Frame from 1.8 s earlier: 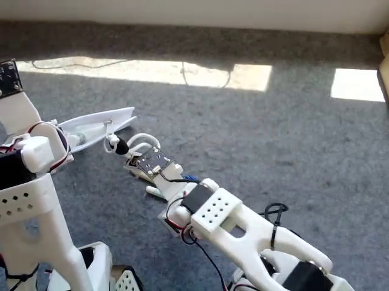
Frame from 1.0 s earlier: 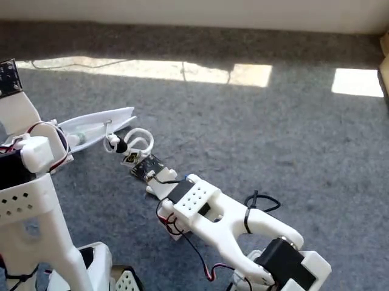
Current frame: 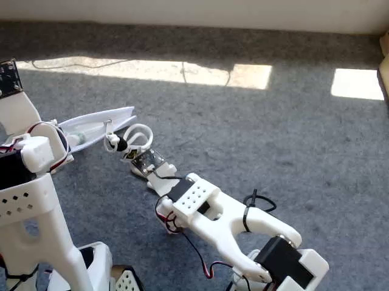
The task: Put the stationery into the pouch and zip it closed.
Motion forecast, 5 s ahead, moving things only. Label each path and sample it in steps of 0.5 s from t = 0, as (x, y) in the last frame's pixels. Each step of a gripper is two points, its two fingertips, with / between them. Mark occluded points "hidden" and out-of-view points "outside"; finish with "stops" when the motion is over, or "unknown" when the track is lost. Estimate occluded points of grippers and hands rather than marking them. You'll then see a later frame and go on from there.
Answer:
white mesh zipper pouch: (92, 129) (92, 128) (92, 128) (92, 129) (92, 129) (92, 129) (94, 129) (102, 128) (110, 128) (132, 126) (131, 118)
lilac highlighter: hidden hidden hidden hidden hidden hidden (224, 172) (225, 163) (226, 154) (227, 141) (218, 131)
left gripper: (52, 142)/(56, 139) (52, 142)/(56, 139) (52, 142)/(56, 139) (52, 142)/(56, 139) (52, 142)/(56, 139) (52, 142)/(56, 139) (53, 142)/(57, 139) (61, 139)/(64, 136) (68, 135)/(72, 133) (88, 126)/(92, 124) (89, 117)/(93, 116)
right gripper: (178, 214)/(191, 201) (171, 207)/(185, 193) (178, 208)/(191, 195) (194, 193)/(210, 182) (206, 180)/(222, 171) (211, 174)/(225, 166) (215, 169)/(227, 163) (215, 157)/(227, 151) (215, 145)/(227, 139) (214, 132)/(228, 127) (206, 122)/(221, 118)

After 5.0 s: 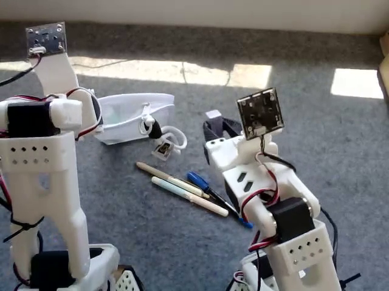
white mesh zipper pouch: (131, 118) (131, 118) (131, 118) (131, 119) (131, 119) (133, 120) (130, 119) (124, 119) (117, 123) (109, 127) (109, 128)
lilac highlighter: (218, 131) (159, 104) (140, 96) (131, 99) (125, 105) (133, 120) hidden hidden hidden hidden hidden
left gripper: (89, 117)/(93, 116) (89, 117)/(93, 116) (89, 117)/(93, 116) (89, 117)/(93, 116) (89, 118)/(93, 116) (90, 118)/(94, 117) (88, 118)/(92, 117) (81, 121)/(85, 119) (74, 127)/(78, 125) (66, 133)/(70, 130) (66, 133)/(70, 131)
right gripper: (206, 122)/(221, 118) (145, 95)/(165, 88) (125, 86)/(144, 78) (116, 90)/(133, 82) (109, 97)/(126, 89) (116, 107)/(138, 89) (134, 108)/(156, 92) (154, 137)/(176, 120) (172, 160)/(191, 146) (190, 184)/(206, 172) (191, 186)/(207, 175)

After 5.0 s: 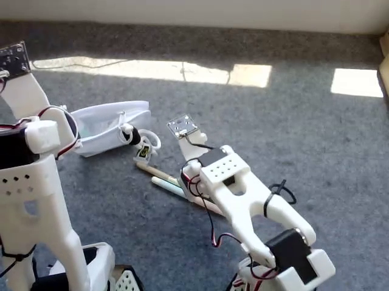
white mesh zipper pouch: (109, 128) (109, 128) (109, 128) (112, 128) (122, 128) (134, 128) (139, 129) (139, 129) (139, 129) (138, 129) (132, 128)
dark blue pen: (220, 200) (220, 201) (219, 205) (218, 197) (214, 169) (210, 142) (173, 117) (143, 105) (139, 104) (138, 112) hidden
left gripper: (66, 133)/(70, 131) (66, 133)/(70, 131) (66, 133)/(70, 131) (70, 133)/(74, 130) (80, 131)/(85, 129) (92, 130)/(96, 129) (96, 130)/(100, 129) (96, 130)/(100, 129) (96, 130)/(100, 129) (95, 130)/(99, 129) (89, 130)/(93, 129)
right gripper: (191, 186)/(207, 175) (194, 184)/(207, 175) (197, 184)/(207, 177) (198, 170)/(206, 165) (197, 138)/(208, 134) (197, 110)/(214, 108) (163, 90)/(184, 85) (134, 82)/(155, 76) (131, 84)/(152, 78) (133, 97)/(152, 91) (152, 115)/(173, 105)

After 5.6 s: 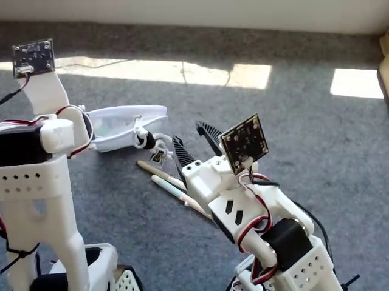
white mesh zipper pouch: (125, 127) (96, 128) (73, 128) (73, 128) (73, 128) (73, 128) (94, 126) (129, 122) (146, 125) stops
beige pen: (173, 180) (173, 180) (173, 180) (173, 180) (173, 180) (173, 180) (187, 171) (211, 156) (229, 141) (236, 126) (195, 100)
left gripper: (81, 130)/(86, 129) (55, 136)/(59, 134) (35, 141)/(38, 138) (35, 141)/(38, 138) (35, 141)/(38, 138) (35, 141)/(38, 138) (54, 135)/(58, 133) (86, 126)/(91, 124) (102, 126)/(106, 125) (103, 122)/(107, 121) (103, 122)/(107, 121)
right gripper: (174, 136)/(197, 122) (168, 160)/(188, 147) (162, 180)/(179, 167) (157, 179)/(173, 166) (153, 179)/(167, 165) (155, 175)/(164, 167) (170, 158)/(177, 153) (194, 133)/(202, 129) (213, 120)/(223, 116) (227, 104)/(238, 104) (185, 79)/(199, 76)

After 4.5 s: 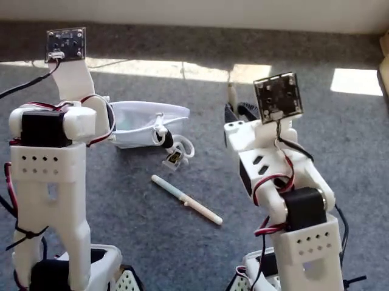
white mesh zipper pouch: (145, 124) (145, 124) (145, 124) (145, 124) (143, 123) (143, 123) (142, 123) (136, 121) (114, 121) (84, 124) (76, 125)
beige pen: (236, 126) (195, 100) (163, 85) (143, 78) (139, 93) hidden hidden hidden hidden hidden hidden
left gripper: (103, 122)/(107, 121) (103, 122)/(107, 121) (103, 122)/(107, 121) (103, 122)/(107, 121) (101, 121)/(105, 121) (100, 121)/(105, 121) (100, 121)/(104, 121) (91, 121)/(96, 120) (70, 125)/(74, 123) (44, 132)/(48, 129) (37, 134)/(41, 131)
right gripper: (227, 104)/(238, 104) (185, 79)/(199, 76) (152, 62)/(168, 59) (131, 57)/(146, 54) (124, 77)/(136, 73) (137, 100)/(148, 94) (153, 122)/(163, 113) (172, 137)/(180, 129) (176, 154)/(184, 148) (170, 177)/(176, 171) (164, 189)/(173, 180)

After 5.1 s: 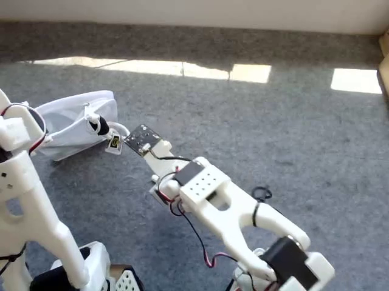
white mesh zipper pouch: (75, 126) (75, 126) (78, 126) (105, 126) (143, 126) (150, 127) stops
pastel blue and pink pen: (187, 199) (187, 199) (191, 199) (204, 186) (217, 164) (223, 151) (225, 138) (190, 120) (169, 95) (154, 81) (143, 93)
left gripper: (36, 135)/(40, 132) (36, 135)/(40, 132) (39, 134)/(43, 131) (65, 130)/(68, 127) (99, 125)/(103, 123) (106, 125)/(110, 124) stops
right gripper: (163, 190)/(172, 181) (164, 190)/(172, 182) (169, 185)/(175, 179) (181, 167)/(189, 162) (196, 145)/(206, 139) (207, 129)/(218, 126) (211, 114)/(223, 113) (173, 96)/(188, 92) (153, 68)/(171, 63) (136, 56)/(155, 50) (122, 71)/(138, 64)

